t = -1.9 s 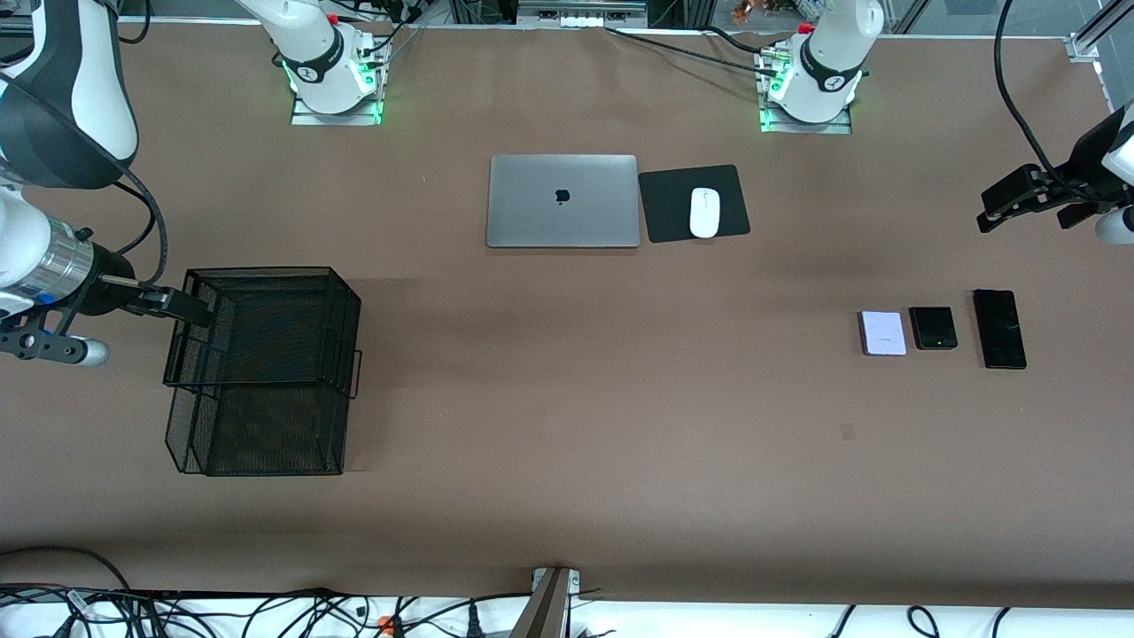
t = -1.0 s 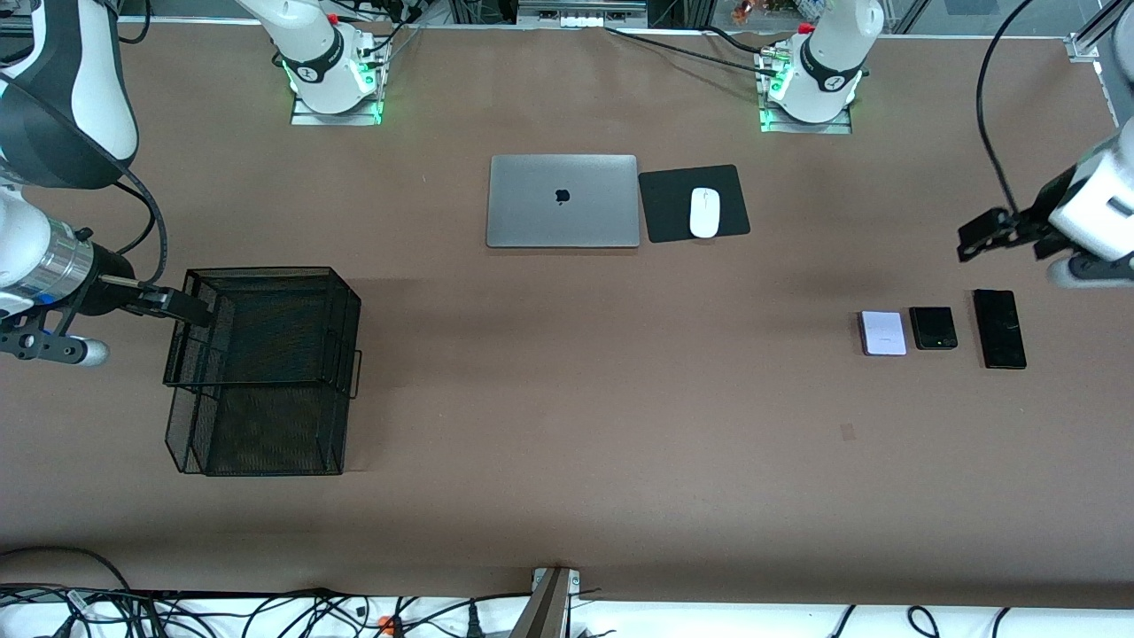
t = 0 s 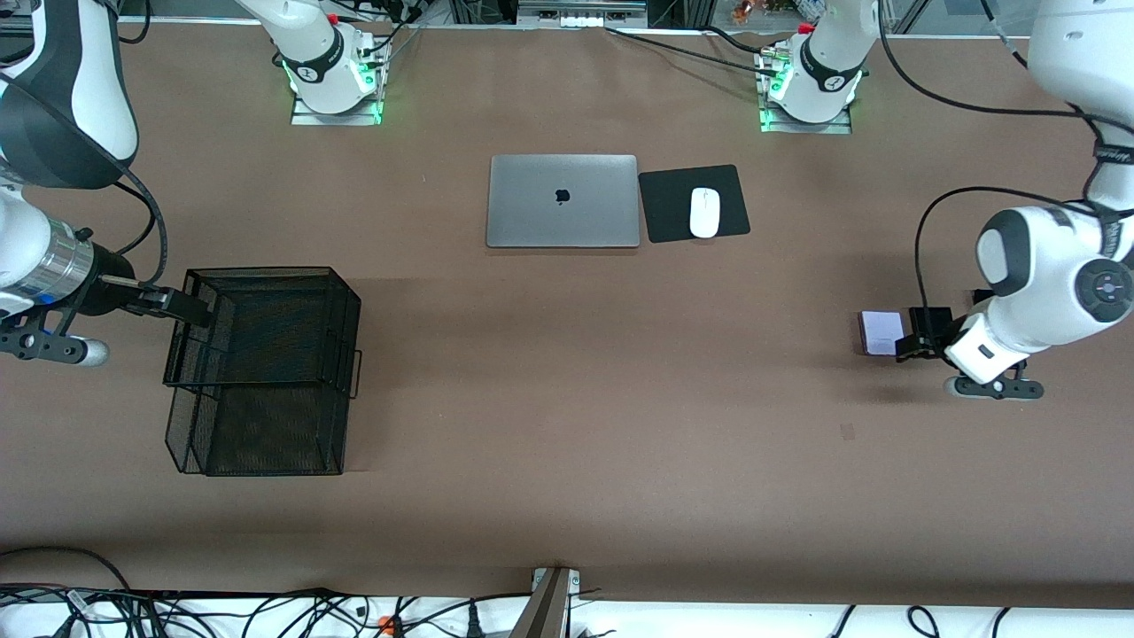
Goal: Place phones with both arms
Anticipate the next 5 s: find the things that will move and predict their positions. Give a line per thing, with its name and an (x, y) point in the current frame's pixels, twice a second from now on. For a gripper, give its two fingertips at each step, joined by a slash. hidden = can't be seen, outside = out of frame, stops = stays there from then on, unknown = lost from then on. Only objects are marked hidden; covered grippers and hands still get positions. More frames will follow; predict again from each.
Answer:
lavender folded phone: (882, 333) (882, 333) (882, 333) (882, 333) (884, 335) (868, 349) (786, 348) (668, 337) hidden hidden hidden
robot's left gripper: (899, 357)/(948, 360) (875, 351)/(921, 353) (863, 340)/(907, 341) (864, 338)/(907, 337) (865, 340)/(902, 337) (856, 351)/(894, 347) (754, 353)/(796, 346) (628, 328)/(669, 324) (563, 337)/(603, 335) (537, 319)/(575, 320) (535, 325)/(579, 323)

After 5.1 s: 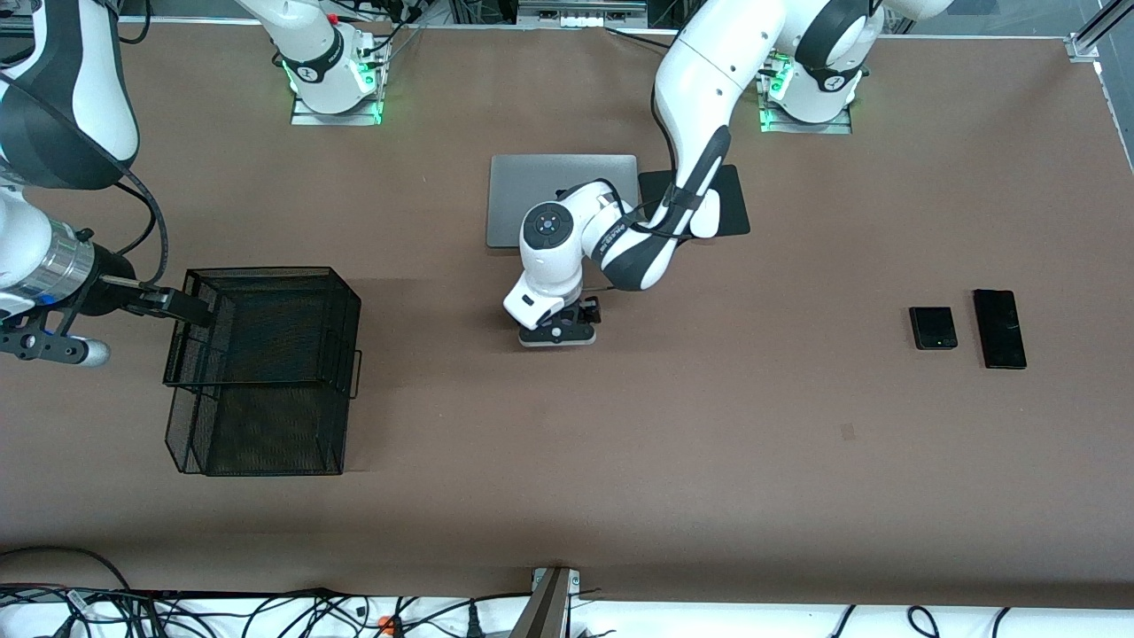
robot's left gripper: (537, 328)/(581, 326) (597, 355)/(647, 345) (715, 343)/(768, 341) (856, 344)/(911, 351) (911, 336)/(964, 339) (927, 328)/(976, 327) (913, 328)/(960, 325) (911, 326)/(956, 324) (905, 328)/(949, 327) (909, 329)/(947, 328) (915, 326)/(954, 326)
robot's right gripper: (147, 311)/(206, 322) (149, 311)/(208, 321) (281, 301)/(343, 300) (468, 313)/(522, 299) (530, 330)/(577, 315) (533, 332)/(577, 319) stops

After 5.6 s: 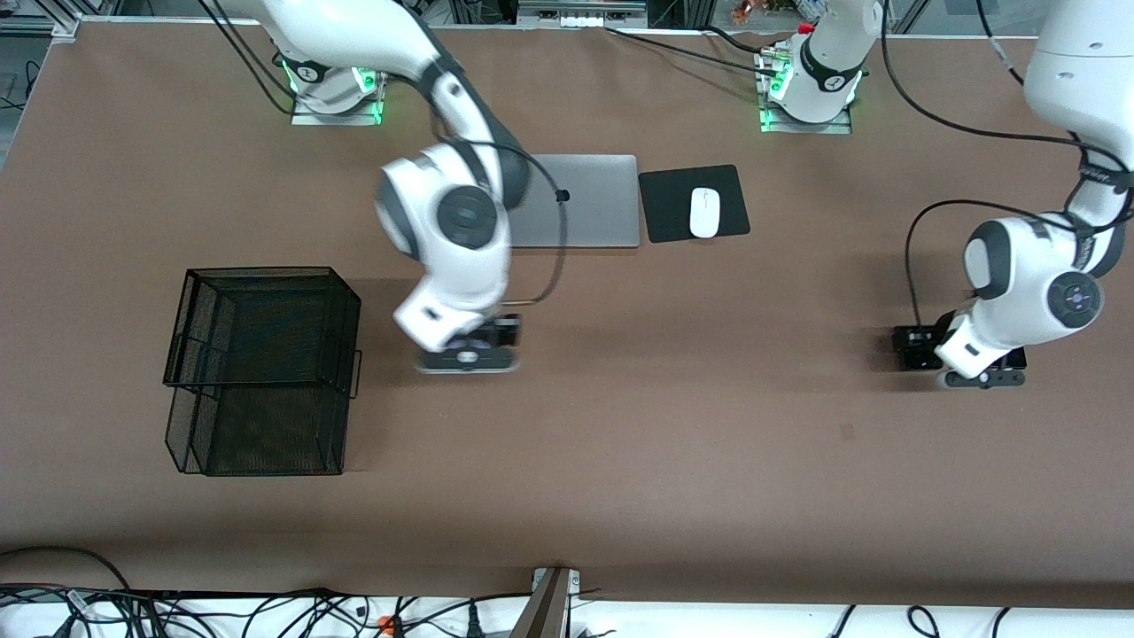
lavender folded phone: hidden hidden (195, 313) (203, 317) (211, 321) (210, 326) (223, 330) stops
small black folded phone: (918, 347) (813, 348) (737, 349) hidden hidden (535, 312) (535, 312) (535, 312) (535, 312) (535, 312) hidden
robot's left gripper: (894, 348)/(932, 347) (810, 369)/(847, 363) (693, 349)/(731, 339) (597, 337)/(636, 334) (539, 326)/(576, 328) (516, 308)/(552, 313) (513, 319)/(558, 321) (553, 343)/(602, 336) (670, 335)/(721, 331) (816, 337)/(869, 340) (926, 343)/(980, 347)
robot's right gripper: (436, 350)/(484, 351) (240, 322)/(296, 324) (171, 327)/(221, 326) (189, 333)/(232, 332) (191, 333)/(234, 333) (189, 336)/(232, 337) (178, 341)/(229, 341) (194, 324)/(248, 326) (394, 303)/(448, 314) (502, 324)/(550, 332) (512, 325)/(558, 331)

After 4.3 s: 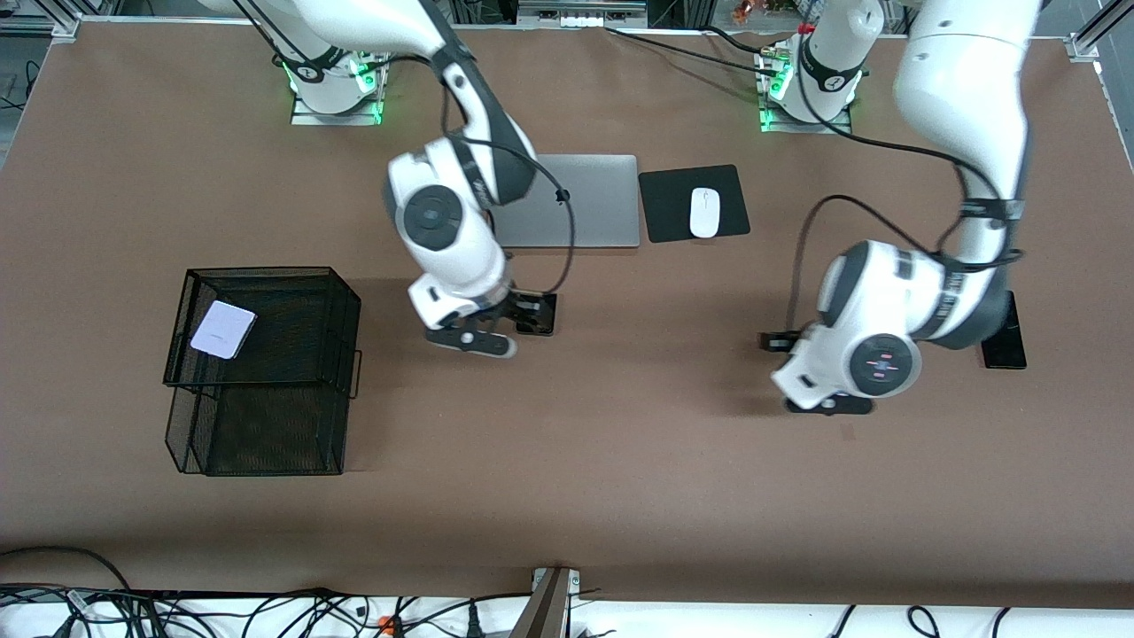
small black folded phone: (535, 312) hidden hidden hidden hidden hidden hidden (329, 299) (308, 303) (287, 307) (283, 311)
long black smartphone: (999, 328) (999, 328) (999, 328) (999, 328) (999, 328) (999, 328) (999, 328) (1000, 328) (1001, 330) (1003, 331) (970, 347)
robot's left gripper: (771, 337)/(824, 338) (895, 344)/(950, 350) (953, 337)/(1005, 338) (987, 332)/(1039, 339) (990, 333)/(1039, 337) (986, 337)/(1033, 337) (980, 340)/(1026, 338) (975, 341)/(1021, 339) (979, 342)/(1018, 340) (981, 338)/(1019, 337) (978, 354)/(1016, 352)
robot's right gripper: (484, 317)/(534, 327) (513, 325)/(558, 332) (511, 323)/(556, 329) (514, 318)/(559, 321) (514, 317)/(556, 318) (514, 323)/(551, 324) (418, 312)/(462, 320) (268, 304)/(316, 308) (254, 315)/(298, 318) (262, 312)/(304, 314) (261, 311)/(307, 314)

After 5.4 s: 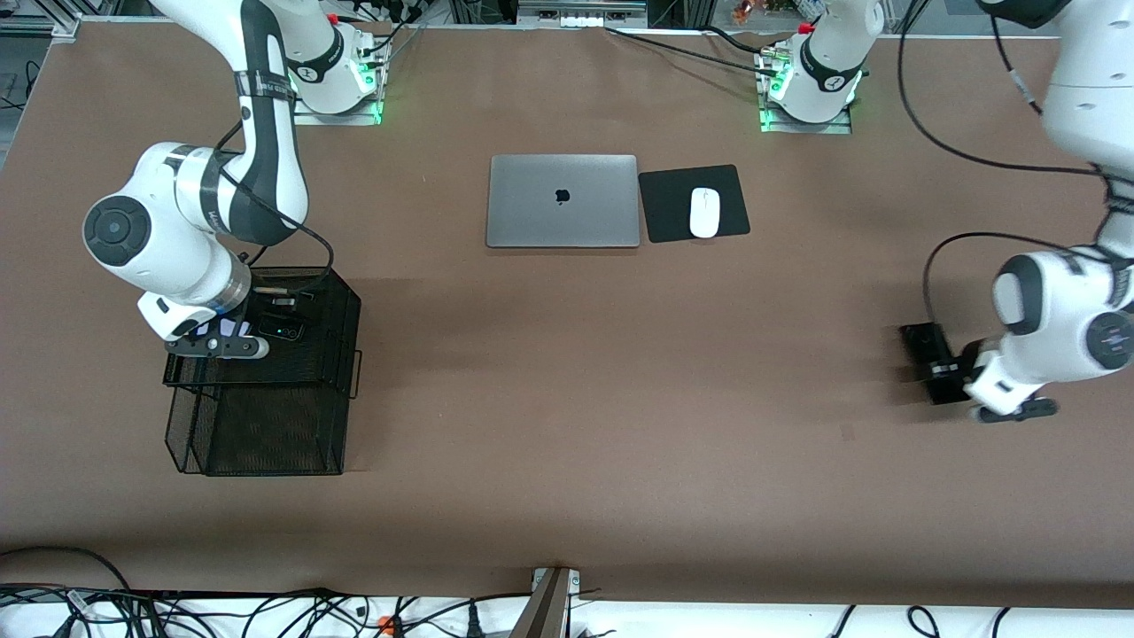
long black smartphone: (934, 363) (826, 372) (708, 366) (618, 354) hidden (562, 337) stops
robot's left gripper: (920, 374)/(958, 368) (829, 392)/(867, 383) (684, 378)/(721, 369) (583, 358)/(622, 355) (544, 341)/(582, 339) (541, 350)/(581, 345) (547, 368)/(594, 359) (670, 397)/(720, 382) (825, 399)/(880, 389) (952, 370)/(1017, 357) (941, 285)/(1014, 282)
robot's right gripper: (254, 318)/(307, 320) (233, 314)/(289, 315) (203, 313)/(262, 319) (207, 310)/(265, 315) (213, 310)/(271, 315) (214, 310)/(272, 314) (224, 310)/(283, 313) (387, 305)/(444, 299) (503, 317)/(555, 314) (535, 329)/(582, 324) (542, 334)/(587, 328)

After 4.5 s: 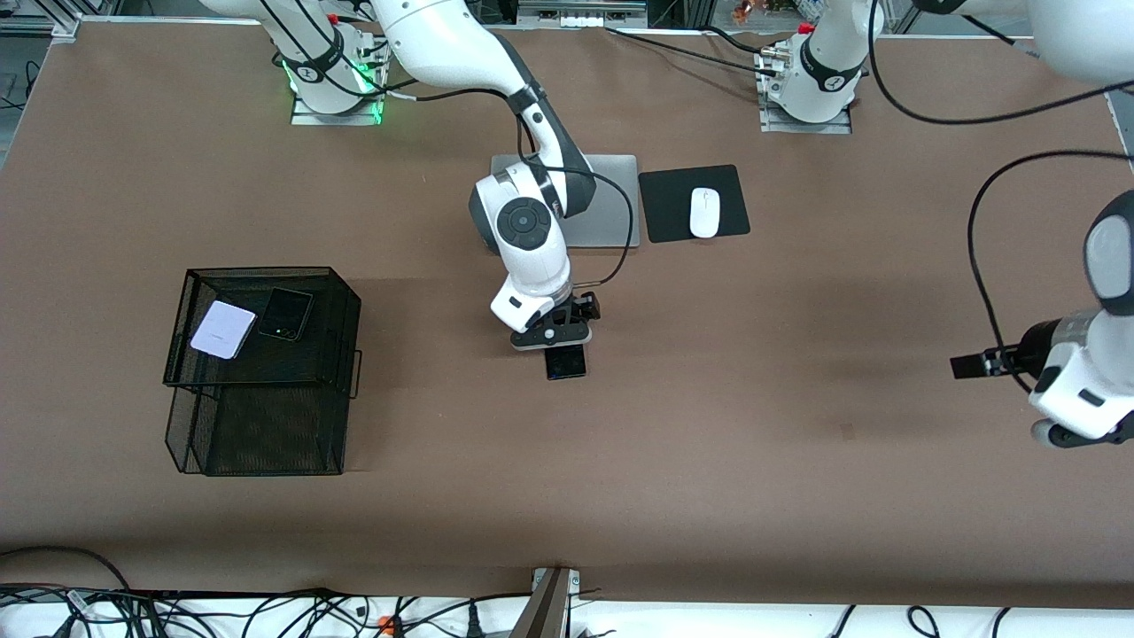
long black smartphone: (562, 337) (562, 337) (562, 337) (512, 354) (462, 371) (412, 389) (274, 425) (240, 444) (254, 445) (260, 434) (266, 427)
robot's left gripper: (955, 365)/(1022, 353) (942, 275)/(1016, 272) (936, 235)/(1009, 232) (950, 227)/(1023, 223) stops
robot's right gripper: (536, 330)/(582, 325) (542, 334)/(587, 327) (538, 336)/(582, 328) (540, 336)/(583, 328) (537, 341)/(574, 335) (393, 377)/(441, 375) (236, 414)/(288, 409) (222, 440)/(271, 432) (232, 440)/(277, 434) (247, 420)/(289, 415) (245, 414)/(292, 409)

